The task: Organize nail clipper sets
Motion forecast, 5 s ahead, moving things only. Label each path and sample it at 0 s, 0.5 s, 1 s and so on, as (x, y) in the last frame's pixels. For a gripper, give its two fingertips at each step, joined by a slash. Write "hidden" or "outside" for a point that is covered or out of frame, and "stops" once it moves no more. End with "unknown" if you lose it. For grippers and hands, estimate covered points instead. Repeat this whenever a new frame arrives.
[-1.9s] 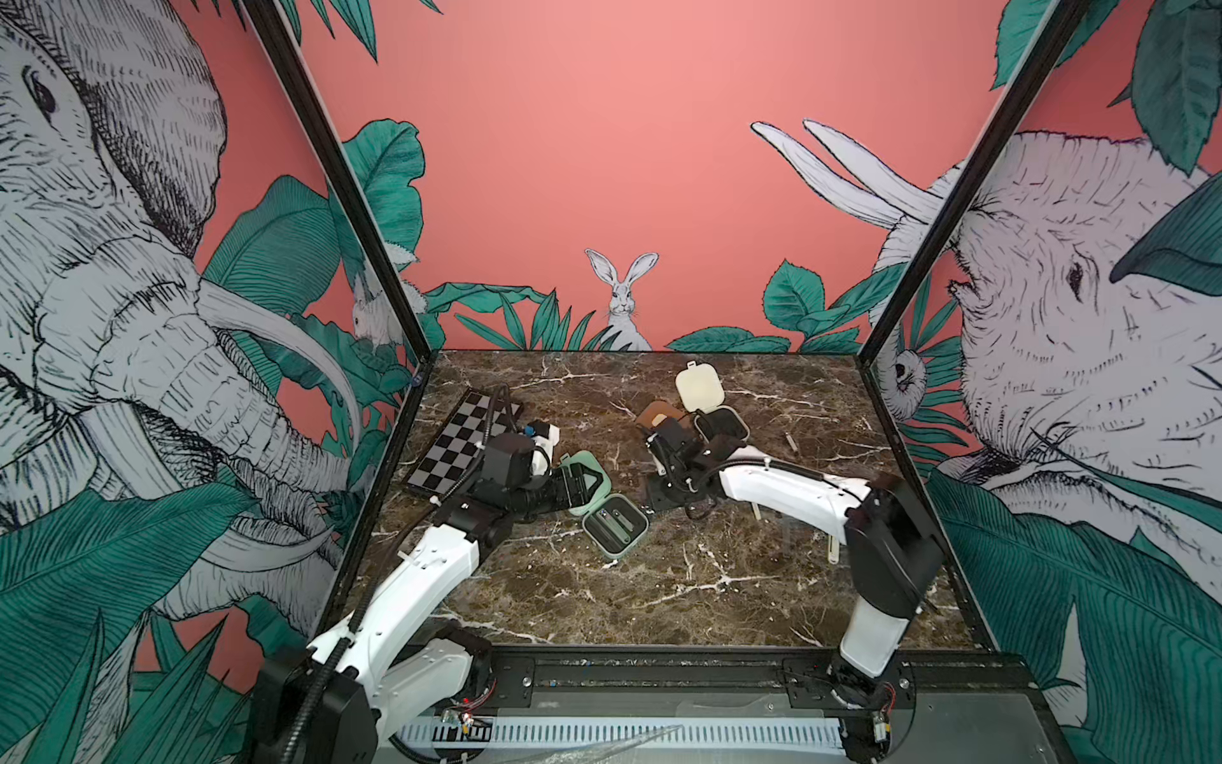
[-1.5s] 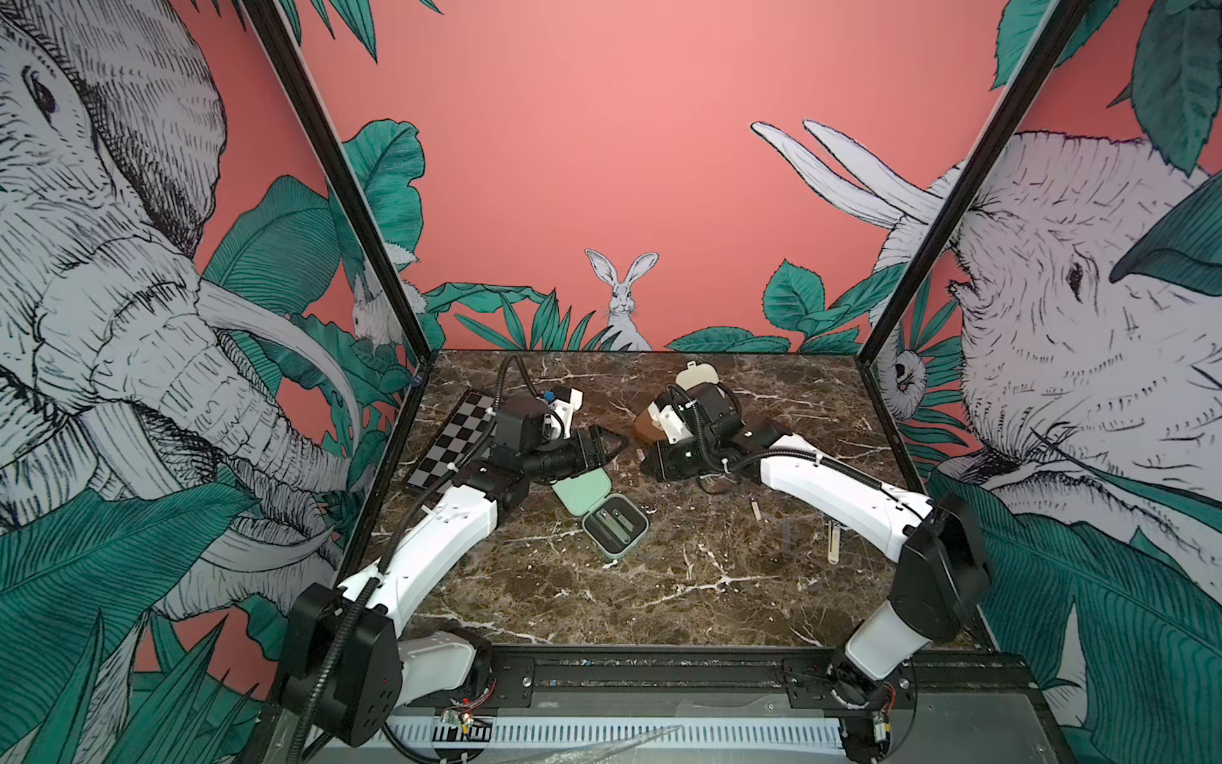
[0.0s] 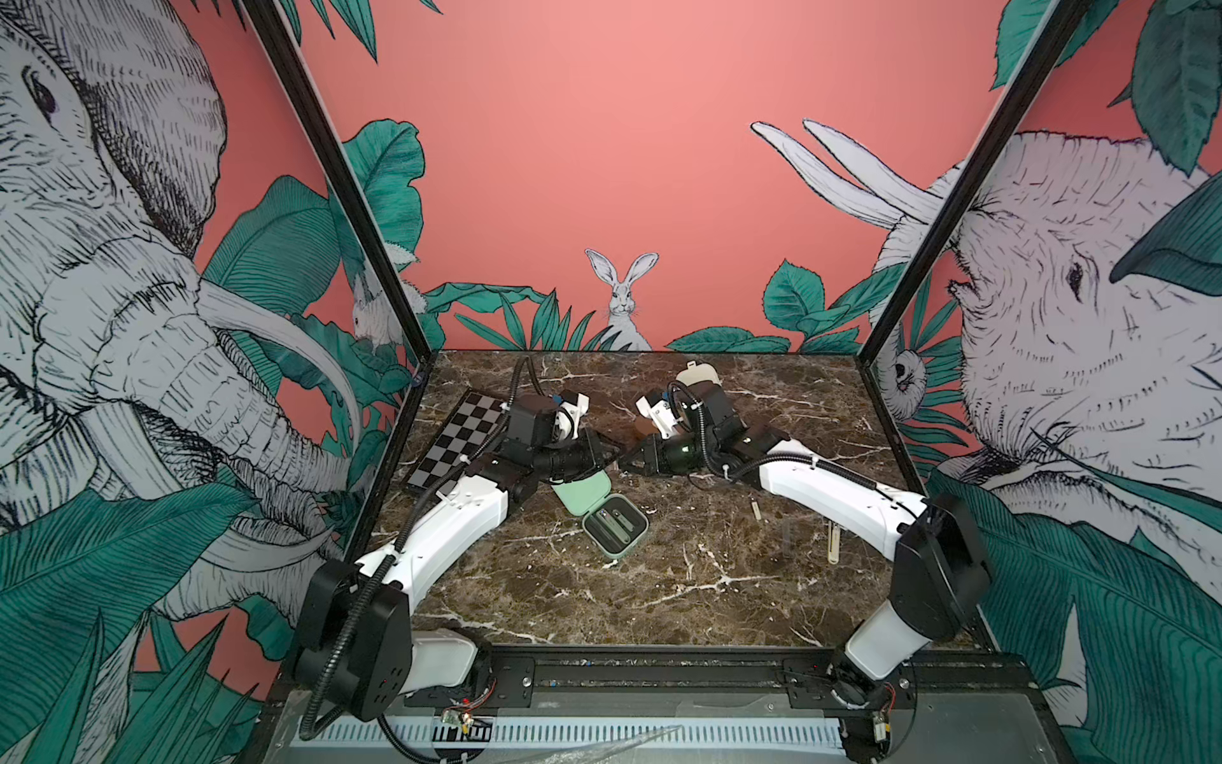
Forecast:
silver nail clipper: (619, 458) (619, 460) hidden hidden hidden hidden hidden (694, 522) (686, 523) stops
left gripper: (622, 449)/(615, 458) (624, 451)/(617, 460) (655, 474)/(647, 491) (698, 510)/(692, 525) (741, 547)/(736, 559) (753, 572)/(748, 584) (718, 568)/(711, 582) (606, 497)/(598, 518) (610, 501)/(602, 522) (611, 502)/(603, 523) (621, 486)/(609, 508)
right gripper: (619, 458)/(626, 468) (619, 460)/(626, 470) (701, 451)/(710, 468) (731, 473)/(740, 489) (761, 495)/(769, 511) (763, 494)/(771, 509) (739, 488)/(747, 500) (691, 515)/(699, 524) (682, 518)/(692, 525) (678, 520)/(689, 525) (674, 505)/(684, 510)

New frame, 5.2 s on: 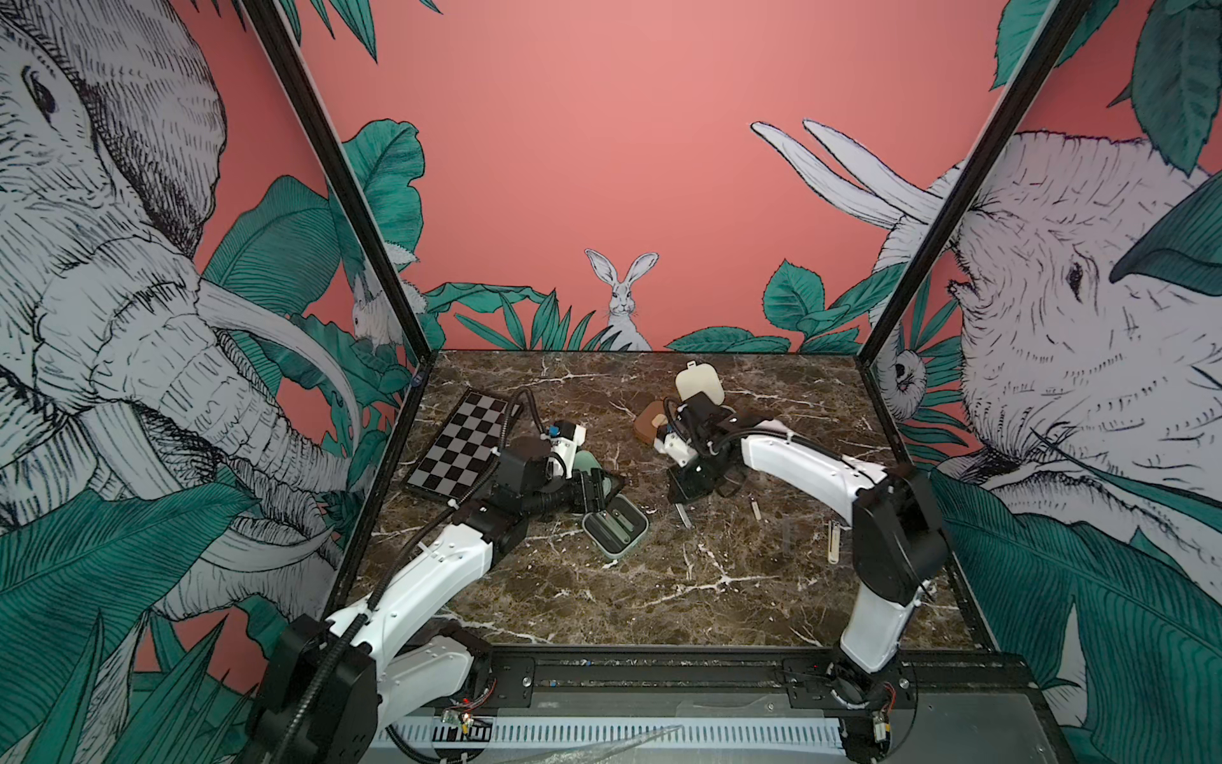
silver nail clipper: (684, 514) (638, 390) (634, 384) (632, 387) (630, 390) hidden hidden hidden hidden (687, 539) (687, 539)
left gripper: (624, 479)/(611, 502) (642, 407)/(630, 420) (638, 392)/(628, 401) (635, 393)/(626, 402) (661, 425)/(651, 436) (708, 497)/(696, 511) (719, 536)/(705, 548) (716, 540)/(702, 553) (716, 549)/(702, 561) (685, 505)/(671, 523) (596, 463)/(589, 484)
right gripper: (672, 499)/(682, 504) (644, 371)/(649, 382) (632, 367)/(638, 378) (633, 374)/(640, 385) (686, 387)/(695, 399) (778, 430)/(789, 446) (793, 479)/(802, 496) (791, 478)/(800, 495) (787, 478)/(797, 495) (735, 482)/(744, 496) (689, 521)/(706, 529)

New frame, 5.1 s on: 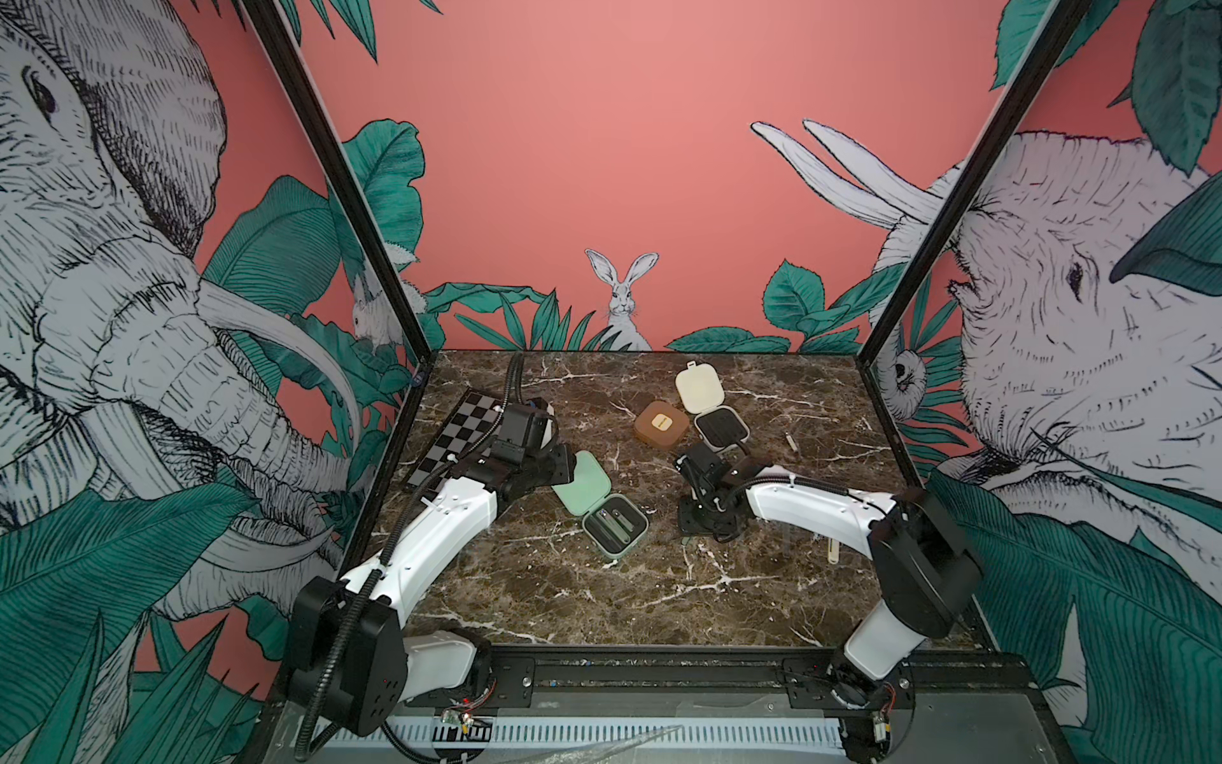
silver nail clipper: (687, 539) (687, 539) (687, 537) (681, 527) (675, 518) (647, 508) (625, 507) stops
right gripper: (682, 531)/(701, 537) (680, 529)/(695, 535) (680, 525)/(691, 529) (673, 516)/(684, 520) (667, 508)/(677, 512) (641, 499)/(650, 504) (618, 498)/(628, 503) stops

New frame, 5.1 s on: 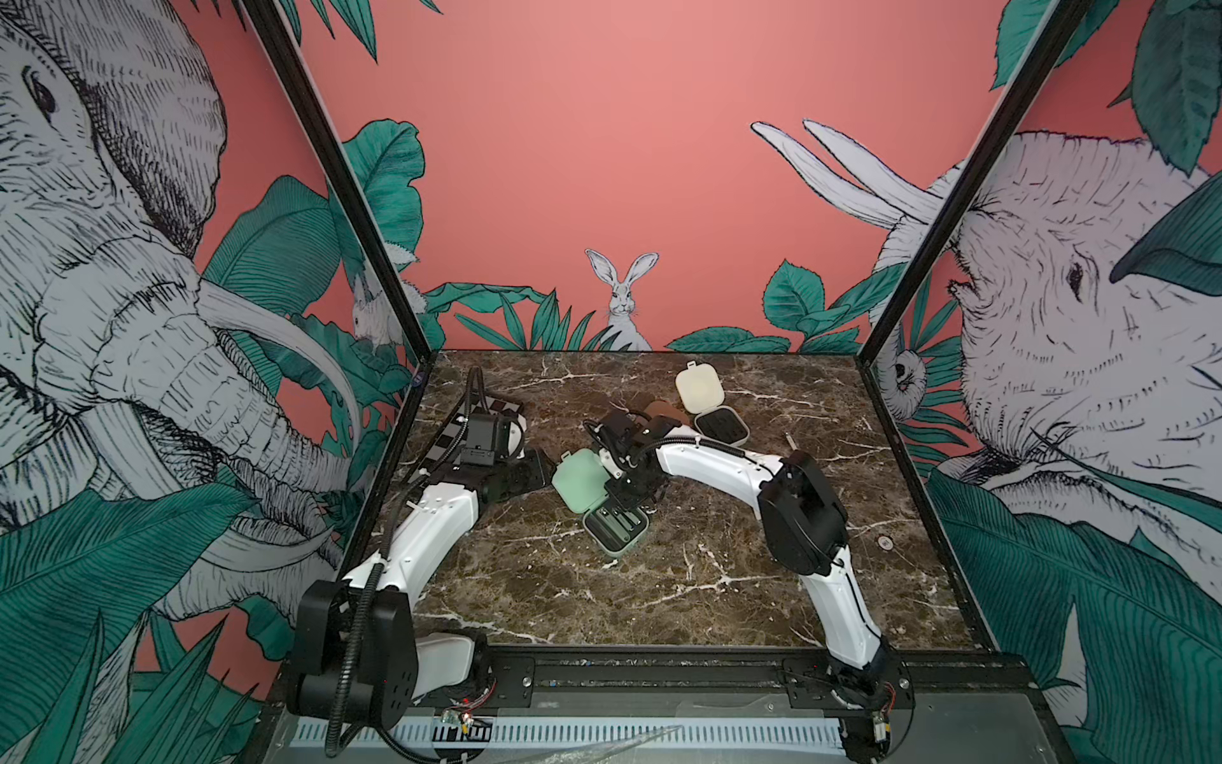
left gripper: (554, 460)/(548, 479) (552, 460)/(546, 479) (548, 455)/(543, 472) (555, 454)/(549, 467) (567, 448)/(560, 458) (590, 450)/(580, 461) (622, 495)/(609, 505) (629, 501)/(616, 511) (616, 490)/(603, 501) (606, 488)/(593, 500) (612, 498)/(599, 507)
right gripper: (615, 502)/(628, 506) (615, 502)/(628, 506) (615, 502)/(628, 506) (617, 505)/(630, 509) (649, 548)/(660, 555) (645, 539)/(656, 548) (644, 512)/(653, 521) (634, 511)/(643, 522) stops

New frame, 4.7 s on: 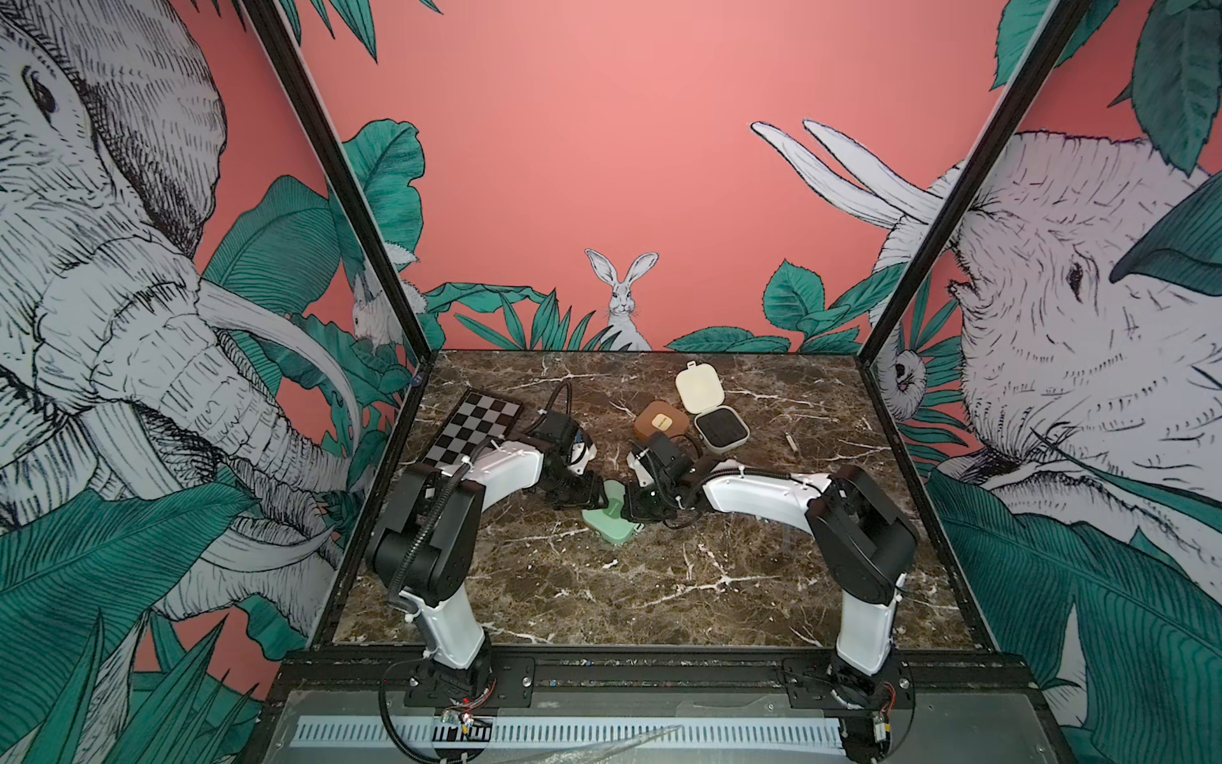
mint green manicure case: (615, 514) (626, 515) (634, 516) (636, 516) (636, 516) (620, 507) (593, 493) (572, 483) stops
left gripper: (609, 497)/(596, 506) (615, 499)/(601, 508) (619, 501)/(606, 510) (621, 502)/(607, 510) (621, 502)/(607, 510) (607, 490)/(595, 500) (584, 468)/(574, 484) (576, 460)/(568, 481) (601, 475)/(592, 497) stops
right gripper: (621, 510)/(632, 521) (634, 514)/(645, 526) (645, 519)/(656, 531) (647, 523)/(658, 534) (645, 521)/(657, 532) (631, 510)/(642, 522) (606, 495)/(616, 506) (610, 458)/(620, 471) (672, 420)/(682, 433) (694, 434)/(705, 444) (697, 435)/(708, 444)

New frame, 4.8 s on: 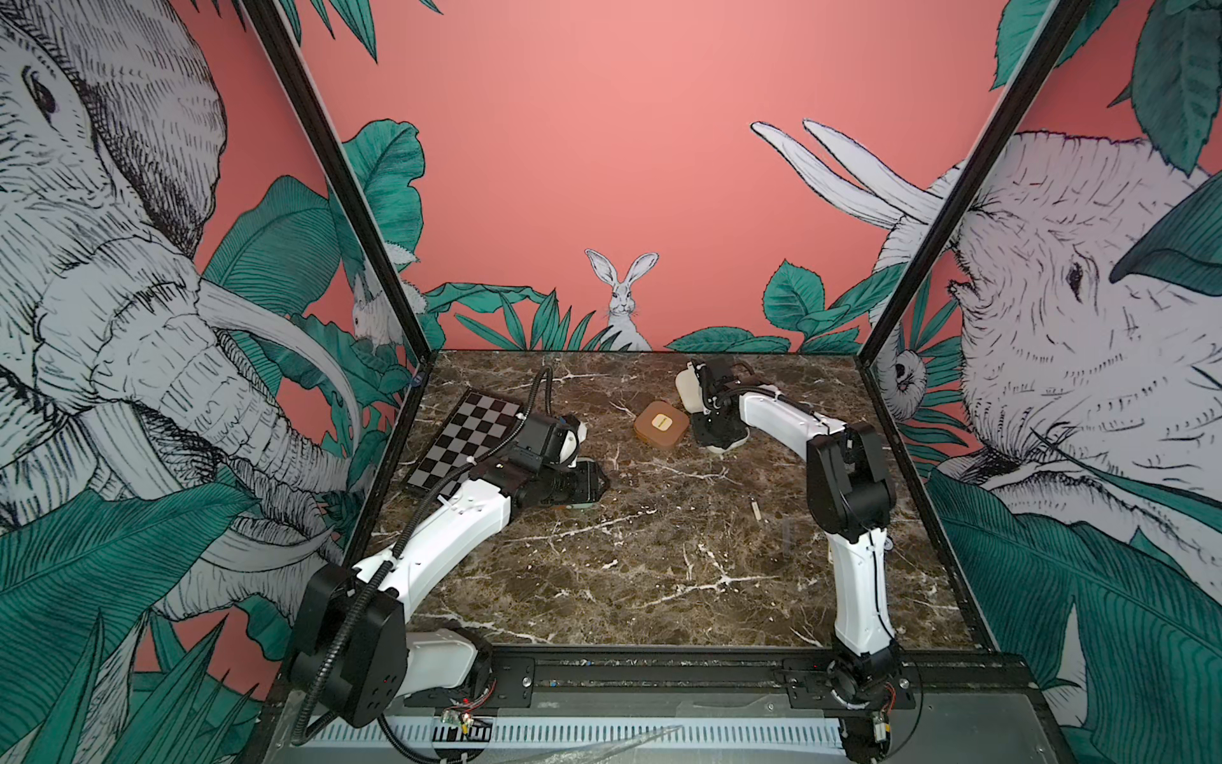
cream manicure case: (710, 407) (711, 406) (712, 404) (712, 400) (675, 468) (660, 503) stops
left gripper: (609, 478)/(600, 499) (609, 480)/(600, 501) (608, 480)/(599, 501) (606, 478)/(597, 499) (590, 479)/(580, 502) (589, 481)/(579, 504) (619, 476)/(609, 497) (648, 469)/(637, 490) (653, 468)/(642, 489) (654, 468)/(643, 488) (673, 464)/(661, 480)
right gripper: (697, 435)/(708, 445) (697, 434)/(708, 444) (695, 438)/(707, 447) (691, 448)/(702, 458) (664, 526)/(676, 534) (659, 546)/(671, 554) (740, 541)/(758, 550) (772, 542)/(791, 550) (776, 542)/(792, 550) (778, 542)/(790, 549) (766, 530)/(778, 538)

